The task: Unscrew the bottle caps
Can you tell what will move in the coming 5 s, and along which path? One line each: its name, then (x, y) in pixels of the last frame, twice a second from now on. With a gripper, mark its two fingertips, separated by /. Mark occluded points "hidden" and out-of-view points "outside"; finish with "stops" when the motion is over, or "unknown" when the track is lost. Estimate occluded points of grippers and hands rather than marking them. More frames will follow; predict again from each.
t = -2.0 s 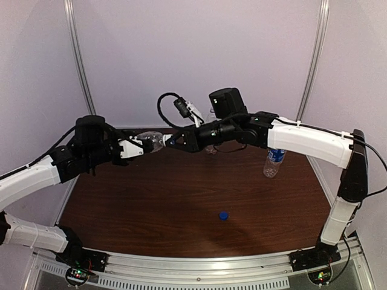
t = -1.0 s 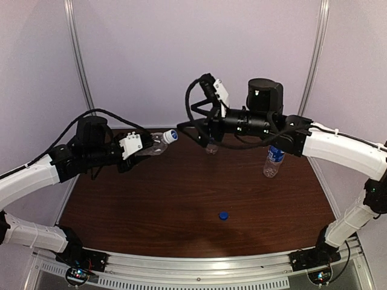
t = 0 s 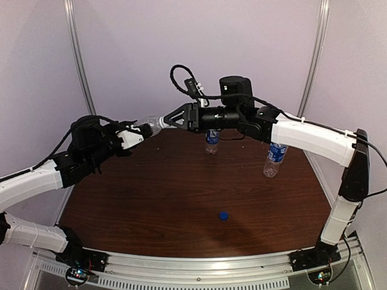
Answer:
clear unlabelled plastic bottle: (138, 130) (140, 142) (143, 165) (144, 170) (141, 144) (135, 133) (136, 138) (137, 143) (141, 161) (143, 157) (142, 151)
white cap with blue logo: (166, 121) (167, 136) (171, 163) (171, 169) (168, 136) (163, 124) (164, 130) (165, 135) (169, 158) (170, 152) (169, 142)
robot's left gripper: (135, 122)/(140, 132) (138, 127)/(142, 138) (150, 172)/(149, 183) (149, 175)/(148, 186) (138, 133)/(142, 143) (133, 124)/(138, 133) (133, 123)/(138, 133) (136, 132)/(140, 142) (147, 165)/(147, 176) (149, 174)/(148, 185) (144, 149)/(147, 159)
robot's right gripper: (164, 120)/(170, 123) (166, 128)/(169, 129) (176, 177)/(174, 167) (176, 183)/(170, 149) (176, 113)/(189, 106) (158, 125)/(169, 126) (161, 126)/(168, 127) (164, 134)/(168, 133) (173, 169)/(173, 161) (172, 185)/(168, 156) (167, 141)/(181, 118)

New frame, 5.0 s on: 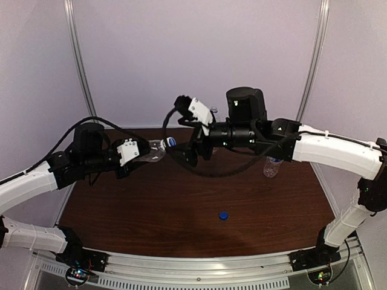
clear unlabelled plastic bottle: (143, 152) (138, 139) (137, 137) (139, 146) (145, 175) (113, 133) (112, 131) (119, 135) (126, 143) stops
white cap with blue logo: (169, 143) (163, 129) (163, 128) (169, 134) (195, 153) hidden hidden (193, 217) stops
robot's left gripper: (145, 151)/(148, 162) (137, 133)/(141, 143) (136, 131)/(141, 141) (138, 136)/(142, 145) (146, 174)/(146, 185) (112, 131)/(120, 137) (111, 130)/(119, 135) (118, 135)/(124, 140) (133, 142)/(136, 151) (136, 143)/(138, 153) (136, 143)/(138, 153)
robot's right gripper: (167, 151)/(179, 123) (158, 122)/(174, 120) (162, 129)/(170, 128) (163, 133)/(166, 132) (196, 157)/(196, 149) (187, 201)/(189, 196) (193, 222)/(195, 216) (181, 217)/(192, 195) (154, 102)/(167, 87) (121, 127)/(130, 112) (122, 119)/(128, 109)

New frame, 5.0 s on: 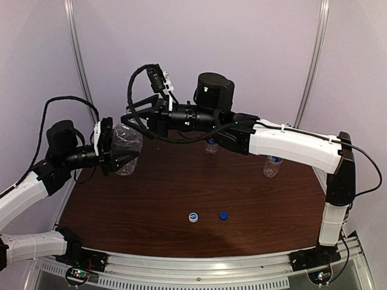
clear unlabelled plastic bottle: (127, 144) (142, 138) (172, 137) (174, 136) stops
robot's left gripper: (136, 143)/(138, 153) (125, 134)/(137, 156) (90, 153)/(108, 158) (86, 162)/(105, 165) stops
robot's right gripper: (122, 119)/(127, 110) (141, 107)/(145, 104) (167, 119)/(172, 117) (171, 119)/(176, 117) (171, 120)/(178, 118) (170, 123)/(181, 119) (172, 118)/(179, 117) (172, 120)/(179, 117) (169, 124)/(182, 119) (166, 124)/(185, 117) (166, 93)/(187, 85)

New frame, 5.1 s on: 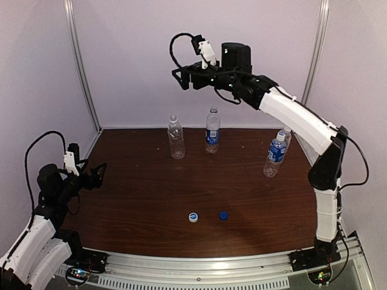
plastic bottle with blue label: (275, 156) (275, 156) (275, 156) (274, 156) (270, 158) (218, 149) (166, 140) (130, 133) (127, 131) (123, 128) (121, 127)
white cap with blue logo: (281, 135) (281, 135) hidden hidden hidden hidden hidden (155, 111) (152, 114) stops
robot's left gripper: (88, 161)/(105, 164) (89, 160)/(107, 165) (90, 161)/(107, 165) (90, 161)/(107, 165) (91, 160)/(108, 165) (110, 132)/(119, 161) (127, 133)/(132, 159) (126, 134)/(131, 150) (118, 129)/(125, 144) (112, 119)/(118, 134) (112, 121)/(118, 135)
robot's right gripper: (175, 73)/(197, 66) (270, 116)/(291, 113) (276, 135)/(296, 134) (274, 138)/(286, 138) (273, 140)/(279, 140) (191, 109)/(196, 107) (150, 121)/(155, 119) (147, 117)/(151, 115) (148, 114)/(162, 116) (148, 114)/(156, 117) (148, 118)/(153, 120)

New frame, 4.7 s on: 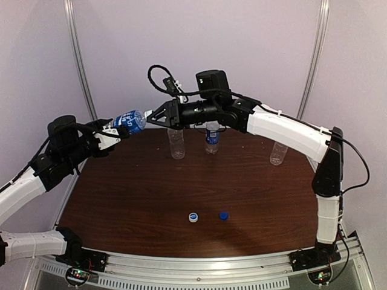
plastic bottle with blue label: (121, 126) (121, 127) (129, 154) (133, 169) (131, 149) (126, 139) (123, 132) (124, 134) (134, 165) (135, 177) (133, 175)
white cap with blue logo: (150, 115) (151, 116) (156, 139) (157, 151) (153, 130) (151, 124) (149, 120) (150, 122) (160, 156) (161, 172) (159, 167)
robot's left gripper: (111, 120)/(117, 135) (112, 121)/(118, 135) (122, 147)/(125, 163) (135, 170)/(135, 185) (128, 148)/(132, 162) (116, 128)/(122, 141) (115, 127)/(121, 139) (115, 127)/(121, 139) (131, 158)/(133, 172) (135, 176)/(134, 190) (134, 176)/(134, 190)
robot's right gripper: (149, 119)/(153, 121) (149, 119)/(153, 120) (153, 144)/(155, 140) (153, 178)/(150, 145) (158, 131)/(169, 115) (150, 112)/(163, 112) (148, 119)/(158, 120) (149, 122)/(153, 122) (162, 155)/(163, 148) (166, 174)/(164, 165) (166, 177)/(161, 143)

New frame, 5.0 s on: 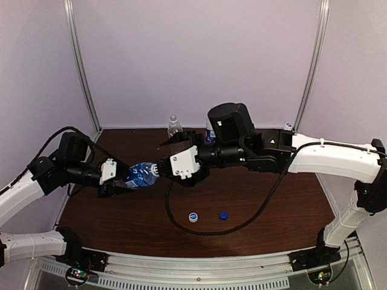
plastic bottle with blue label: (133, 177) (130, 145) (122, 133) (123, 135) (127, 142) (133, 161) (135, 175) (135, 181) (130, 178) (116, 157) (105, 141)
white cap with blue logo: (159, 170) (152, 128) (145, 116) (147, 118) (150, 126) (158, 148) (162, 165) (167, 168) (175, 163) hidden hidden
robot's left gripper: (134, 176)/(134, 190) (122, 143)/(128, 156) (114, 131)/(121, 143) (114, 131)/(121, 143) (114, 132)/(121, 143) (132, 161)/(135, 175) (136, 178)/(135, 192) (135, 179)/(135, 193) (134, 184)/(133, 198) (114, 148)/(121, 157) (104, 148)/(112, 153)
robot's right gripper: (167, 177)/(161, 146) (155, 113)/(168, 95) (139, 127)/(154, 123) (142, 115)/(151, 114) (143, 117)/(148, 116) (156, 153)/(157, 144) (163, 174)/(159, 164) (164, 175)/(159, 166) (175, 163)/(170, 154) (169, 145)/(172, 138) (164, 215)/(166, 209)

